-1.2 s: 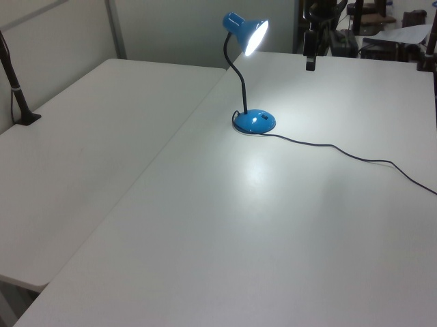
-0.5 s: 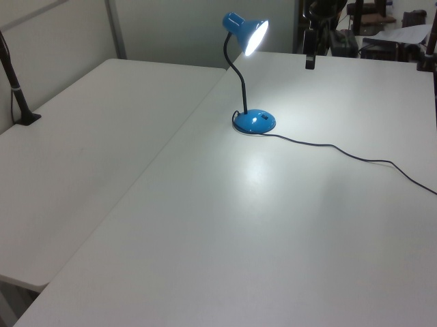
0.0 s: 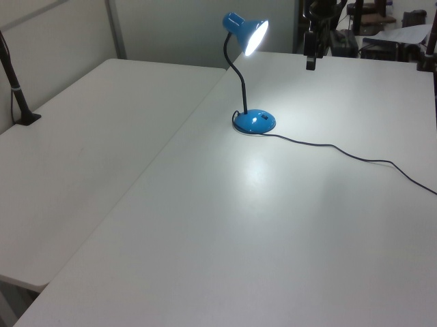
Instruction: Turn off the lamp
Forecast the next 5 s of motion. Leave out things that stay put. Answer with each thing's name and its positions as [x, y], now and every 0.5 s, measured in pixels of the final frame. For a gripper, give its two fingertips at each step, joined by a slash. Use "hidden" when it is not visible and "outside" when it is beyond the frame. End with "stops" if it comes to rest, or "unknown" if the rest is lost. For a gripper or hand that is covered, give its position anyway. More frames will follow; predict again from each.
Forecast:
gripper: [319, 58]/[311, 69] [315, 67]/[314, 67] [315, 67]/[314, 67] [317, 65]/[317, 65] [314, 78]/[314, 78] [296, 97]/[296, 97] [280, 107]/[280, 107] [270, 109]/[270, 109] [268, 115]/[268, 115] stops

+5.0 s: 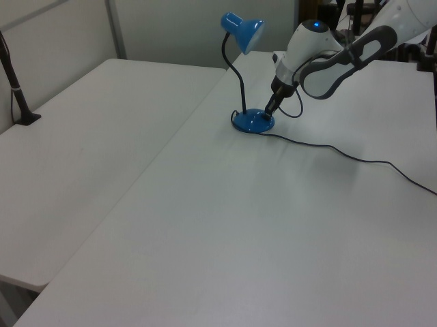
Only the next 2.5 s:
gripper: [267, 118]/[267, 118] [268, 118]/[268, 118] [282, 113]/[281, 113] [306, 95]/[305, 97] [321, 67]/[313, 82] [319, 57]/[308, 72]

